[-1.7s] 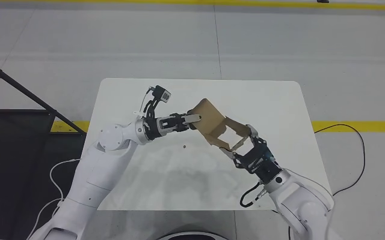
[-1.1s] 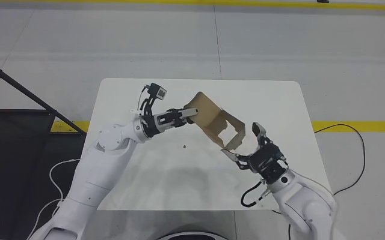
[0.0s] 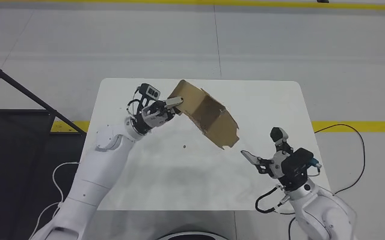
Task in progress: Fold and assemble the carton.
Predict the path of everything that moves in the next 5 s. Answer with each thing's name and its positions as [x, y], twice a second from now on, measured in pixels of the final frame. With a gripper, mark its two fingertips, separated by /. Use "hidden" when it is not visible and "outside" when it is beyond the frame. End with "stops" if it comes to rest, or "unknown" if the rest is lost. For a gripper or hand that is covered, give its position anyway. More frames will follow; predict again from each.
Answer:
brown cardboard carton: [206, 115] [199, 118] [198, 120] [198, 125] [196, 130] [195, 135] [199, 134] [200, 133] [192, 139] [192, 136] [195, 136]
robot's left gripper: [183, 98]/[183, 98] [176, 98]/[176, 98] [178, 99]/[177, 99] [177, 104]/[177, 104] [182, 110]/[181, 110] stops
robot's right gripper: [240, 153]/[276, 127] [237, 156]/[267, 129] [235, 156]/[266, 129] [225, 155]/[263, 127] [215, 156]/[248, 129] [221, 154]/[235, 132] [214, 154]/[227, 132] [213, 145]/[223, 131] [215, 139]/[220, 132] [211, 150]/[221, 134] [209, 141]/[211, 136]

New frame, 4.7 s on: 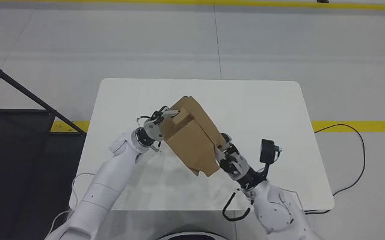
brown cardboard carton: [192, 136] [197, 137] [214, 128] [219, 131] [215, 143] [214, 143] [213, 147] [213, 151] stops
robot's left gripper: [181, 111]/[181, 110] [182, 113]/[182, 113] [184, 133]/[157, 102] [170, 133]/[135, 100] [170, 139]/[133, 109] [177, 146]/[152, 127] [176, 139]/[159, 143] [180, 128]/[175, 152] [182, 129]/[176, 154] [186, 127]/[178, 164] [186, 133]/[178, 167]
robot's right gripper: [209, 148]/[216, 135] [213, 137]/[213, 137] [234, 133]/[235, 133] [242, 139]/[242, 139] [240, 148]/[240, 148] [238, 147]/[238, 146] [234, 148]/[234, 147] stops

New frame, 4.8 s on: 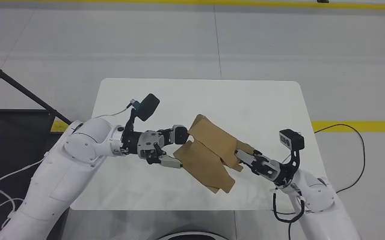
brown cardboard carton: [210, 154] [213, 154] [213, 152] [216, 151] [218, 154] [215, 159] [212, 163] [207, 162] [201, 161] [200, 157] [198, 157]
robot's left gripper: [188, 132]/[179, 168] [190, 137]/[181, 176] [184, 131]/[172, 172] [190, 144]/[179, 184] [189, 140]/[176, 180] [183, 133]/[167, 173] [187, 134]/[172, 177] [185, 132]/[171, 171] [181, 134]/[168, 170] [185, 140]/[170, 178] [184, 136]/[169, 173]
robot's right gripper: [235, 151]/[235, 150] [236, 149]/[236, 149] [237, 148]/[237, 148] [238, 148]/[238, 147] [239, 148]/[239, 148] [248, 152]/[247, 152] [239, 155]/[239, 155] [225, 163]/[225, 163] [225, 155]/[225, 154] [224, 153]/[224, 152] [221, 156]/[221, 155]

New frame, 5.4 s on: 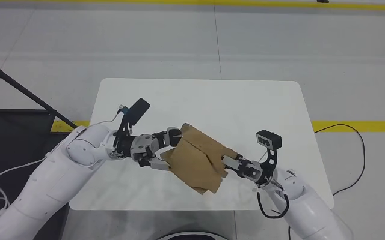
brown cardboard carton: [196, 159] [203, 150] [205, 153] [203, 158] [201, 158] [203, 160] [205, 159] [207, 156] [208, 155] [210, 157] [211, 159]
robot's left gripper: [183, 134]/[168, 170] [186, 133]/[169, 171] [188, 136]/[169, 174] [182, 131]/[162, 171] [183, 136]/[162, 174] [185, 143]/[164, 180] [185, 146]/[164, 181] [182, 145]/[164, 177] [184, 144]/[168, 174] [190, 151]/[174, 182] [196, 157]/[178, 186]
robot's right gripper: [221, 157]/[220, 157] [221, 157]/[221, 157] [221, 157]/[221, 157] [222, 156]/[221, 156] [224, 154]/[224, 153] [227, 152]/[227, 152] [231, 149]/[231, 148] [232, 148]/[231, 148] [230, 148]/[230, 148] stops

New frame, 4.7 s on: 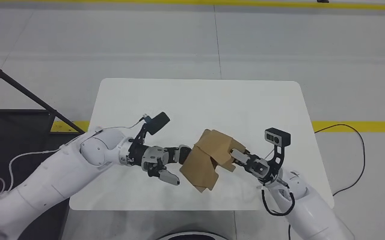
brown cardboard carton: [211, 158] [211, 159] [205, 154] [203, 152] [201, 152] [199, 155] [199, 155] [201, 155] [204, 155] [205, 157] [203, 159]
robot's left gripper: [193, 153]/[176, 184] [199, 157]/[179, 184] [193, 138]/[169, 158] [193, 136]/[167, 155] [192, 132]/[165, 149] [195, 140]/[183, 149] [194, 141]/[184, 148] [195, 141]/[184, 148] [197, 137]/[170, 156] [198, 146]/[170, 163] [199, 150]/[170, 165]
robot's right gripper: [230, 150]/[230, 150] [229, 151]/[228, 151] [226, 154]/[226, 154] [223, 156]/[223, 156] [218, 161]/[218, 160] [219, 160]/[219, 160] [219, 160]/[219, 160] [220, 160]/[219, 159] [223, 158]/[223, 158] stops

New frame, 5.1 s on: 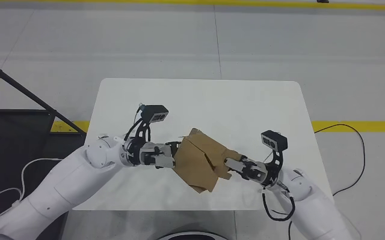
brown cardboard carton: [203, 160] [201, 160] [200, 161] [200, 162] [199, 160] [190, 144] [189, 137] [193, 136] [194, 137] [195, 139] [195, 142]
robot's left gripper: [198, 148]/[170, 164] [199, 147]/[177, 160] [197, 152]/[186, 157] [194, 161]/[193, 161] [193, 156]/[192, 156] [182, 140]/[182, 140] [180, 133]/[180, 133] [186, 130]/[186, 130] [188, 131]/[187, 131] [188, 131]/[188, 131] [189, 141]/[189, 141]
robot's right gripper: [224, 159]/[224, 159] [221, 165]/[221, 165] [222, 165]/[222, 165] [223, 163]/[223, 163] [223, 164]/[222, 163] [258, 166]/[237, 144] [261, 167]/[241, 144] [242, 175]/[235, 141] [227, 189]/[230, 141] [224, 185]/[232, 136] [222, 166]/[242, 123]

